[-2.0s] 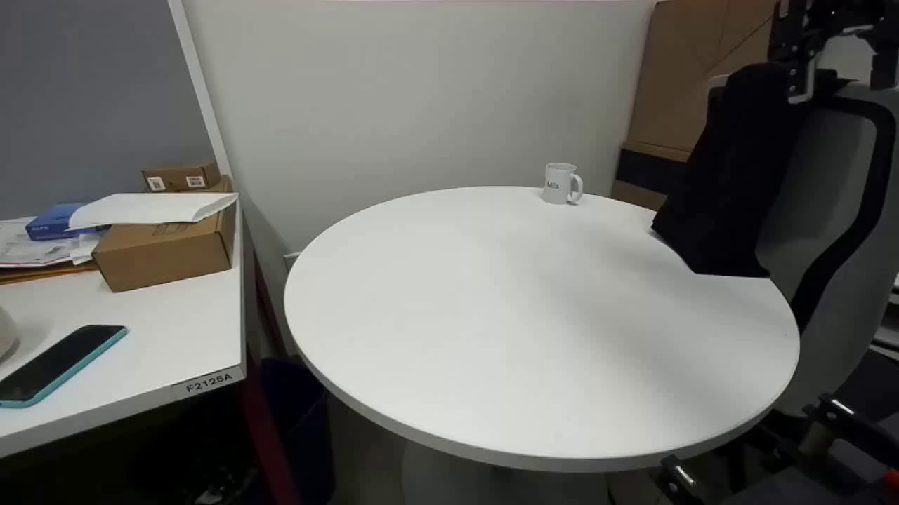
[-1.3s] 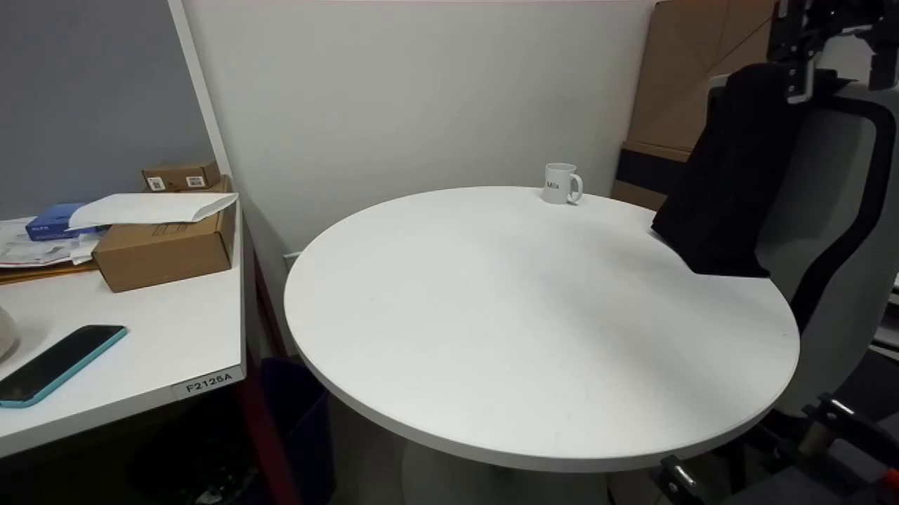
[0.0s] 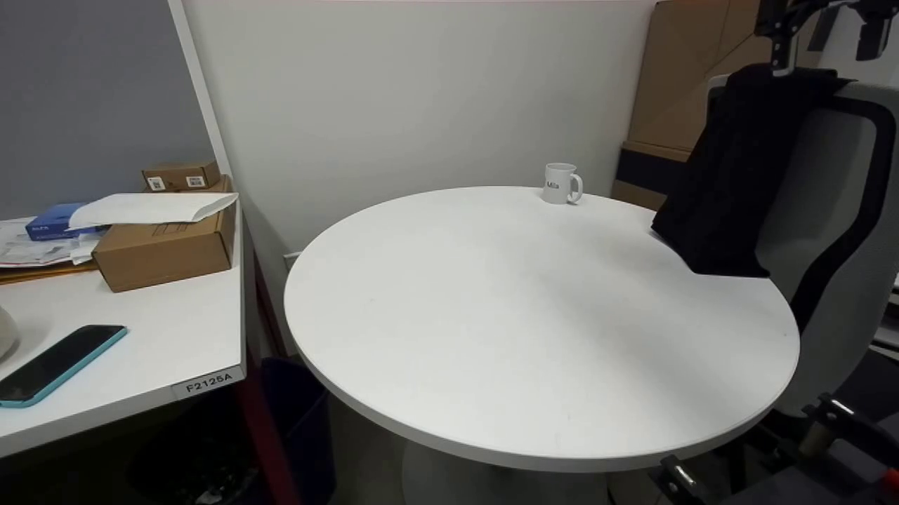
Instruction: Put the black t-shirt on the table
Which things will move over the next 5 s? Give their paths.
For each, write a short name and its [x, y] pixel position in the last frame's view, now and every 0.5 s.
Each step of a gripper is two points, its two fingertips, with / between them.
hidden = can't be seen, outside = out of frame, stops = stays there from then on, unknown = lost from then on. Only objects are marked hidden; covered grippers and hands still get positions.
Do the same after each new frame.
black t-shirt: [730, 171] [730, 171] [730, 171] [730, 171] [730, 171] [736, 164] [741, 137] [746, 95] [729, 65] [713, 45] [704, 46]
gripper: [866, 59]/[788, 76] [877, 18]/[796, 38] [882, 26]/[805, 43] [852, 49]/[782, 56] [801, 73]/[751, 76] [775, 73]/[757, 74] [768, 62]/[760, 62] [774, 4]/[765, 5] outside outside outside

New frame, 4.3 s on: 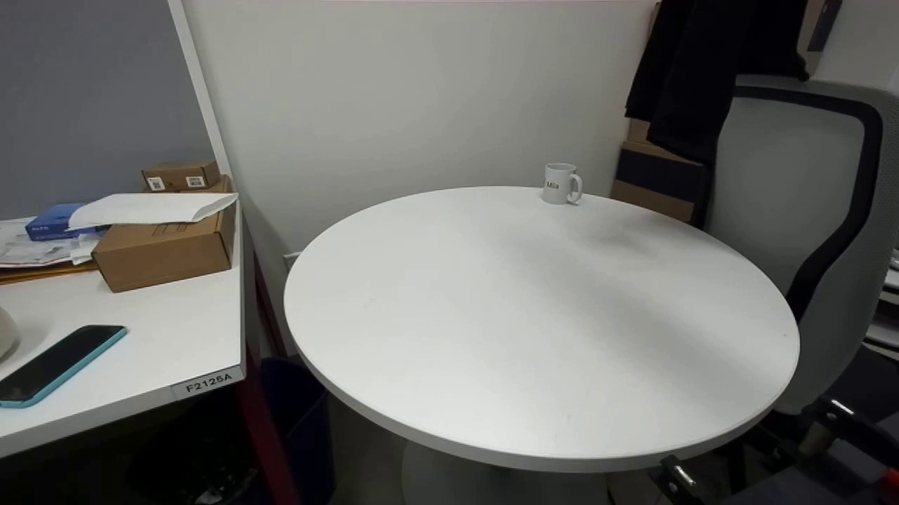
black t-shirt: [716, 45] [707, 46] [698, 47] [692, 58] [717, 102] [724, 130] [646, 162] [606, 186] [573, 203] [552, 215] [537, 227]
gripper: outside outside outside outside outside [736, 27]/[728, 29] [656, 58]/[649, 62] [609, 88]/[603, 94] [552, 118]/[547, 123] [514, 142]/[509, 147] [489, 168]/[485, 173]

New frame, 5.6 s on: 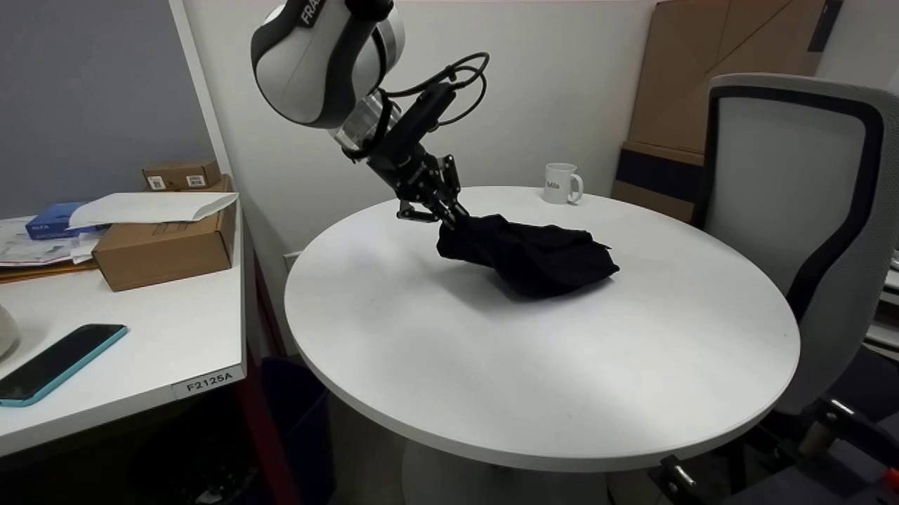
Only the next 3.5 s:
black t-shirt: [531, 255] [527, 264] [524, 273] stops
gripper: [466, 222]/[463, 227] [456, 247]/[442, 262] [469, 221]/[434, 244] [545, 170]/[510, 188] [538, 179]/[503, 197] stops

